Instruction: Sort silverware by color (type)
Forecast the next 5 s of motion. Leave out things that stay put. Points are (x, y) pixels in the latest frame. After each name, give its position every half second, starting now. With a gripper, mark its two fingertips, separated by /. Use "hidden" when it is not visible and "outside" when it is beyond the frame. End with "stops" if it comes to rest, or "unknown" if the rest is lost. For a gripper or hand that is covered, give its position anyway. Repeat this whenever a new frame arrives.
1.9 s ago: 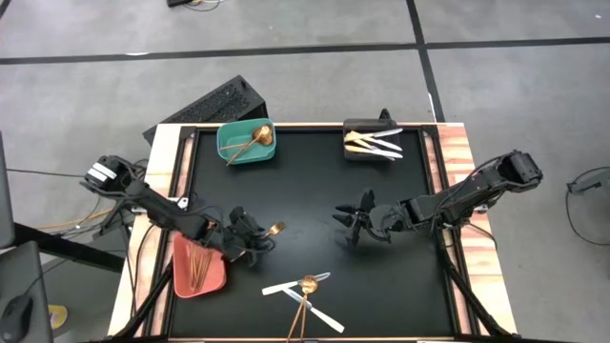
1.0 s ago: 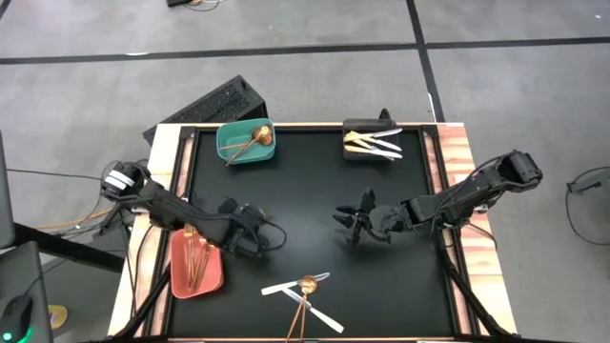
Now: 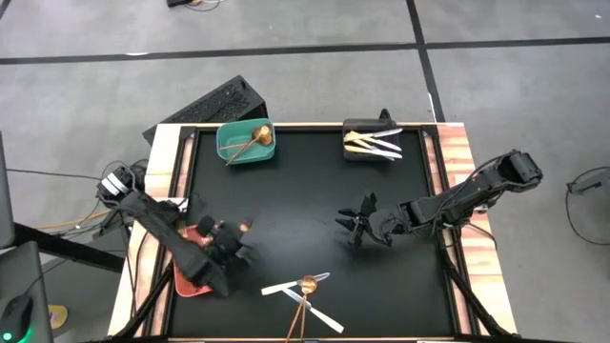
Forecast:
copper fork: (229, 244) (216, 247) (204, 251) (199, 254) (199, 255) (199, 255) (199, 258) (197, 265) stops
left gripper: (234, 233)/(238, 236) (219, 236)/(227, 240) (203, 238)/(215, 244) (215, 231)/(230, 241) (233, 222)/(247, 235) (244, 215)/(253, 230) (252, 217)/(257, 233) (254, 229)/(257, 246) (282, 257)/(275, 273) (290, 280)/(277, 297) (291, 283)/(276, 299)

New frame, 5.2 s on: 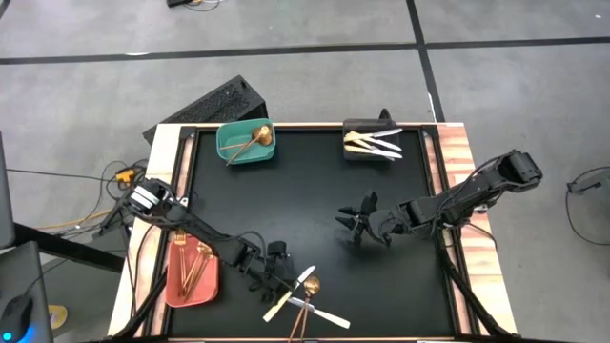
cream-handled knife: (289, 294) (289, 294) (289, 294) (288, 289) (287, 276) (281, 259) (292, 234) (303, 209) (306, 204) (311, 203) (330, 190)
cream-handled knife: (319, 313) (319, 313) (319, 313) (318, 312) (315, 309) (307, 294) (305, 293) stops
copper spoon: (303, 306) (303, 306) (303, 306) (303, 306) (301, 306) (290, 290) stops
copper fork: (306, 310) (306, 310) (306, 310) (306, 309) (306, 309) (298, 298) stops
left gripper: (291, 282)/(276, 298) (289, 287)/(276, 303) (286, 292)/(275, 307) (285, 290)/(277, 301) (285, 276)/(283, 281) (285, 256)/(285, 261) (292, 232)/(293, 236) (300, 208)/(301, 212) (303, 203)/(303, 206) (299, 200)/(304, 208) (292, 199)/(302, 212)
right gripper: (338, 211)/(335, 218) (339, 215)/(337, 223) (340, 219)/(338, 228) (340, 221)/(338, 230) (340, 220)/(338, 229) (340, 220)/(338, 229) (335, 216)/(334, 225) (331, 211)/(329, 221) (328, 202)/(323, 210) (327, 200)/(324, 205) (340, 188)/(339, 192)

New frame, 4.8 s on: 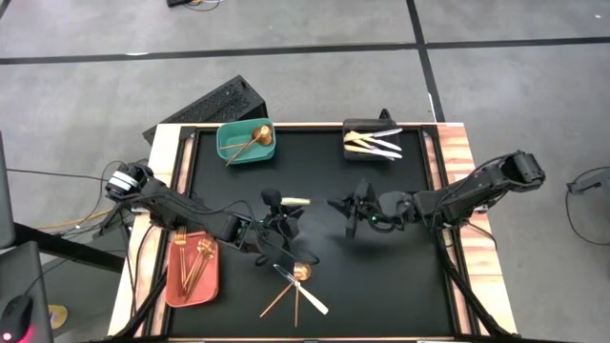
cream-handled knife: (316, 202) (349, 172) (382, 143) (378, 138) (375, 135) stops
copper spoon: (288, 288) (288, 288) (288, 288) (288, 288) (288, 288) (288, 288) (288, 288) (288, 288) (287, 289) (285, 271) (287, 244)
left gripper: (294, 198)/(304, 212) (291, 201)/(298, 212) (288, 204)/(292, 212) (289, 204)/(293, 212) (289, 224)/(289, 237) (293, 253)/(287, 266) (298, 255)/(293, 268) (294, 233)/(295, 244) (281, 223)/(284, 232) (278, 223)/(281, 232) (283, 224)/(286, 233)
right gripper: (328, 200)/(327, 203) (358, 171)/(357, 174) (388, 142)/(387, 146) (377, 137)/(376, 141) (374, 136)/(373, 143) (364, 164)/(361, 175) (339, 215)/(335, 228) (315, 249)/(315, 260) (300, 264)/(306, 276) (300, 250)/(303, 258) (303, 231)/(303, 236)

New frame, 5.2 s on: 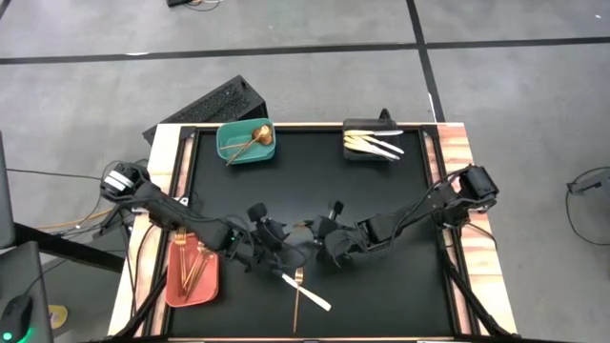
copper spoon: (288, 232) (284, 221) (280, 211) (269, 176) (255, 143) (253, 136) (254, 137) (250, 140) stops
left gripper: (287, 224)/(290, 233) (288, 215)/(290, 223) (290, 206)/(291, 212) (281, 173)/(281, 177) (268, 139)/(268, 143) (265, 131)/(266, 135) (267, 132)/(268, 137) (261, 132)/(266, 141) (255, 138)/(261, 148) (252, 145)/(258, 155) (251, 139)/(258, 148)
right gripper: (304, 222)/(304, 227) (307, 216)/(305, 222) (310, 210)/(306, 217) (316, 206)/(310, 214) stops

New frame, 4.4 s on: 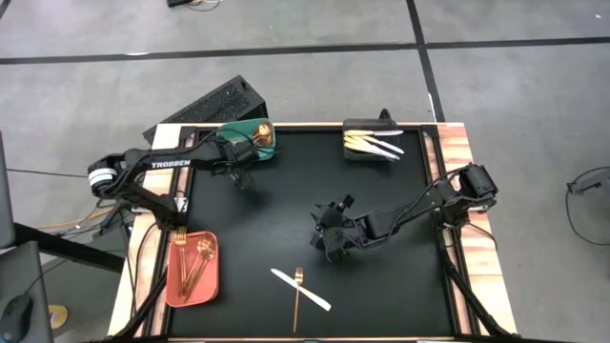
copper spoon: (249, 140) (249, 140) (250, 140) (251, 139) (254, 138) (249, 132) (253, 132) (258, 133) (263, 134) (254, 134) (256, 140)
left gripper: (253, 146)/(258, 156) (252, 140)/(258, 149) (251, 134)/(257, 142) (254, 134)/(258, 140) (259, 132)/(261, 137) (255, 128)/(257, 132) (255, 129)/(257, 134) (254, 132)/(256, 137) (250, 139)/(252, 143) (243, 135)/(247, 142) (245, 136)/(250, 149)

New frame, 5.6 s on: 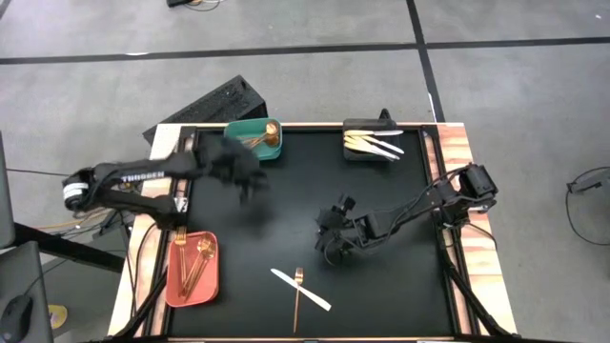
cream-handled knife: (302, 290) (302, 290) (302, 290) (302, 290) (303, 290) (303, 290) (302, 290) (301, 290) (301, 289) (301, 285) (302, 267)
copper fork: (297, 297) (297, 297) (297, 297) (297, 298) (296, 299) (296, 299) (296, 299) (296, 297) (296, 297) (298, 286) (304, 253)
left gripper: (264, 172)/(265, 186) (283, 247)/(276, 258) (296, 257)/(288, 271) (295, 241)/(291, 254) (295, 233)/(292, 248) (294, 232)/(291, 248) (293, 232)/(291, 248) (292, 228)/(291, 244) (289, 219)/(293, 232) (289, 222)/(294, 233) (297, 229)/(300, 242)
right gripper: (321, 211)/(315, 220) (320, 218)/(315, 228) (309, 243)/(309, 253) (294, 262)/(303, 272) (293, 267)/(305, 275) (294, 267)/(305, 275) (294, 267)/(304, 275) (295, 267)/(303, 272) (298, 268)/(303, 271) (300, 259)/(303, 262) (306, 242)/(308, 246)

